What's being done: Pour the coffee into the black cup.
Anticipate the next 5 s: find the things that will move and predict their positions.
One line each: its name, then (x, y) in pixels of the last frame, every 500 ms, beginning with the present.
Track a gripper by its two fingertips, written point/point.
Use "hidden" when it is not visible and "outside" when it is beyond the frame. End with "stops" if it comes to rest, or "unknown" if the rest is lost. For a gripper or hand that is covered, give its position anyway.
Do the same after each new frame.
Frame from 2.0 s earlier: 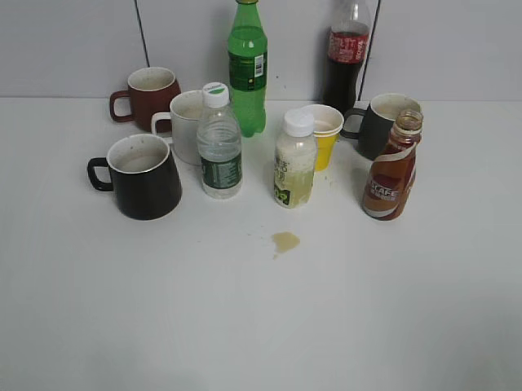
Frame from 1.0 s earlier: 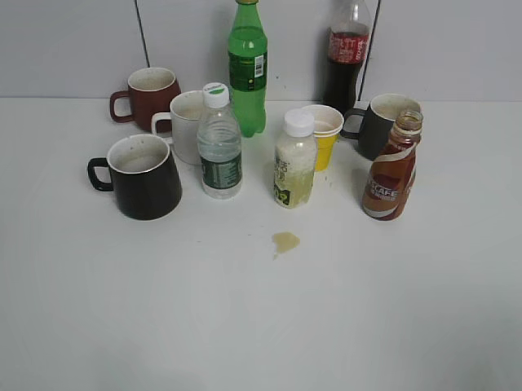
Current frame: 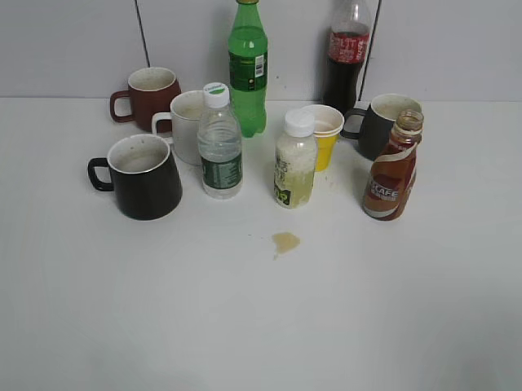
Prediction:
black mug with white interior: (141, 177) (141, 177) (141, 177) (141, 177) (141, 177) (146, 173) (151, 169) (156, 171) (160, 178) (171, 187) (211, 211)
brown Nescafe coffee bottle: (392, 168) (392, 168) (392, 168) (392, 168) (392, 168) (393, 168) (393, 168) (392, 165) (391, 161) (389, 153) (383, 126)
robot's left gripper: outside outside outside (41, 147)/(60, 151) (62, 183)/(81, 187) (88, 160)/(107, 164) (116, 148)/(132, 153) (130, 144)/(133, 145) (116, 142)/(119, 143) (150, 154)/(153, 155) (197, 172)/(199, 173)
robot's right gripper: outside outside outside (489, 75)/outside (432, 163)/(472, 153) (419, 197)/(457, 186) (420, 196)/(458, 185) (398, 182)/(440, 167) (372, 192)/(407, 179) (362, 180)/(391, 169) (356, 170)/(384, 155)

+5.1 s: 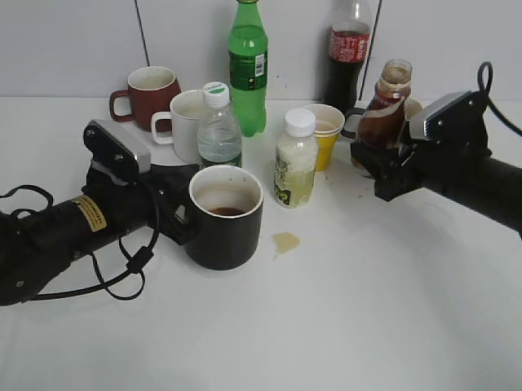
black mug with white interior: (221, 217) (234, 224) (241, 214) (247, 205) (249, 205) (249, 207) (250, 208) (247, 206) (209, 182) (156, 165) (124, 163)
brown Nescafe coffee bottle: (382, 120) (330, 119) (325, 112) (320, 105) (316, 102) (314, 99) (316, 95) (326, 92) (370, 104) (407, 128) (422, 148)
robot's left gripper: (204, 174)/(205, 176) (218, 178)/(219, 179) (231, 168)/(233, 170) (230, 152)/(232, 154) (231, 154)/(233, 155) (232, 155)/(234, 156) (233, 156)/(234, 158) (232, 156)/(234, 158) (184, 139)/(187, 140) (99, 128)/(101, 129) (88, 142)/(91, 142)
robot's right gripper: (354, 146)/(382, 127) (309, 143)/(332, 106) (317, 133)/(332, 91) (318, 116)/(329, 72) (320, 107)/(327, 64) (322, 99)/(327, 57) (323, 96)/(329, 53) (322, 109)/(338, 66) (342, 123)/(378, 97) (394, 159)/(433, 153) (389, 172)/(425, 165)

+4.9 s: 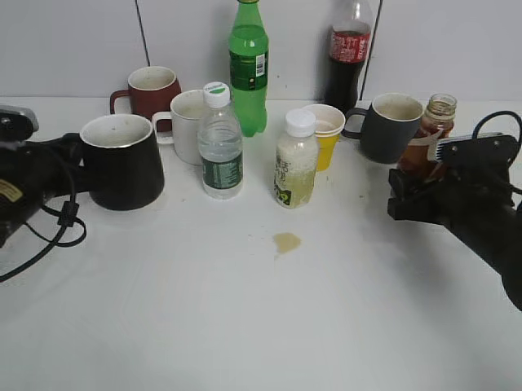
black mug with white interior: (120, 162) (143, 168) (144, 172) (141, 172) (131, 175) (122, 178) stops
brown Nescafe coffee bottle: (424, 149) (410, 144) (409, 145) (402, 156) (404, 160) stops
robot's left gripper: (83, 140)/(85, 141) (110, 150)/(113, 150) (107, 155)/(114, 155) (89, 160)/(110, 163) (68, 153)/(90, 156) (62, 148)/(86, 151) (28, 162)/(55, 163) outside outside stops
robot's right gripper: (394, 175)/(431, 168) (383, 169)/(418, 162) (382, 170)/(417, 162) (376, 180)/(410, 172) (386, 200)/(430, 189) (405, 206)/(450, 197) (429, 230)/(477, 221) outside outside outside outside

